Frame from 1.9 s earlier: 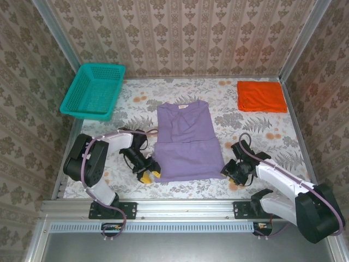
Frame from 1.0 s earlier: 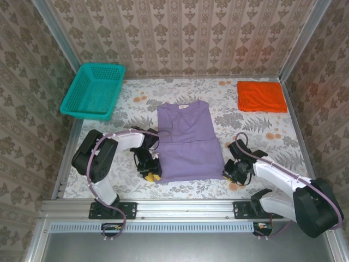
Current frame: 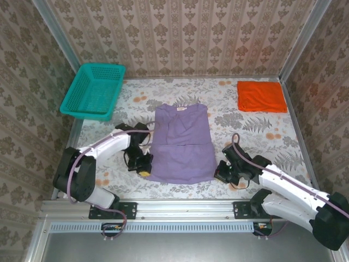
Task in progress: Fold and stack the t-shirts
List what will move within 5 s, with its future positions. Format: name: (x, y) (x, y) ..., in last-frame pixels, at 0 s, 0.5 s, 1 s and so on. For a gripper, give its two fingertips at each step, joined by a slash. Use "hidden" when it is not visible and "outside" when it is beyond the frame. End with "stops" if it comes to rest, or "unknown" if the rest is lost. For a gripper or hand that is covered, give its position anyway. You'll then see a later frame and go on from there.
purple t-shirt: (183, 145) (182, 129) (179, 117) (181, 116) (180, 116) (180, 117) (179, 118) (178, 119) (178, 120) (177, 125) (176, 130)
robot's left gripper: (148, 175)/(148, 175) (152, 132)/(152, 132) (156, 103)/(156, 103) (148, 91)/(153, 83) (172, 114)/(176, 111) (165, 129)/(170, 127) (163, 129)/(168, 127) (163, 130)/(168, 128) (162, 133)/(167, 131) (159, 142)/(163, 140) (156, 122)/(163, 120)
robot's right gripper: (215, 177)/(215, 177) (212, 130)/(212, 130) (208, 98)/(209, 98) (210, 88)/(217, 94) (185, 107)/(192, 110) (185, 113)/(194, 116) (198, 107)/(210, 111) (210, 120)/(217, 126) (190, 132)/(192, 133) (197, 144)/(199, 146) (197, 130)/(200, 133)

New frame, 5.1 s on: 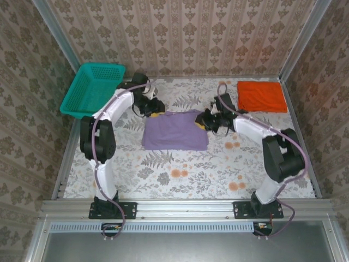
purple t-shirt: (176, 131) (175, 129) (173, 128) (171, 127) (169, 126) (169, 125) (175, 122) (205, 110) (231, 96) (244, 85) (252, 90)
robot's left gripper: (158, 115)/(164, 113) (157, 117)/(160, 115) (150, 111)/(158, 107) (146, 110)/(163, 105) (133, 134)/(152, 130) (131, 131)/(149, 128) (129, 131)/(148, 127) (129, 133)/(147, 128) (127, 134)/(145, 129) stops
robot's right gripper: (196, 123)/(198, 125) (197, 115)/(198, 116) (203, 110)/(207, 115) (194, 120)/(205, 127) (192, 127)/(202, 130) (192, 129)/(194, 129) (211, 121)/(211, 121) (229, 99)/(230, 99) (250, 77)/(250, 77) (260, 63)/(261, 63) (270, 70)/(270, 70)

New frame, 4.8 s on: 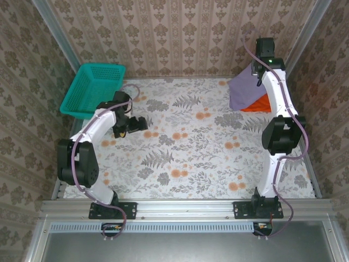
purple t-shirt: (249, 87) (256, 93) (259, 95) stops
robot's left gripper: (125, 135)/(144, 129) (125, 135)/(144, 131) (128, 133)/(147, 131) (131, 132)/(150, 132) (117, 125)/(139, 123) (89, 139)/(111, 133) (94, 143)/(113, 138) (101, 127)/(120, 125) (105, 125)/(124, 125) stops
robot's right gripper: (266, 67)/(267, 67) (274, 80)/(274, 80) (278, 87)/(288, 87) (272, 90)/(292, 91) (250, 84)/(272, 89) (240, 119)/(259, 125) (237, 128)/(257, 129) (236, 121)/(255, 122) (234, 118)/(253, 119) stops

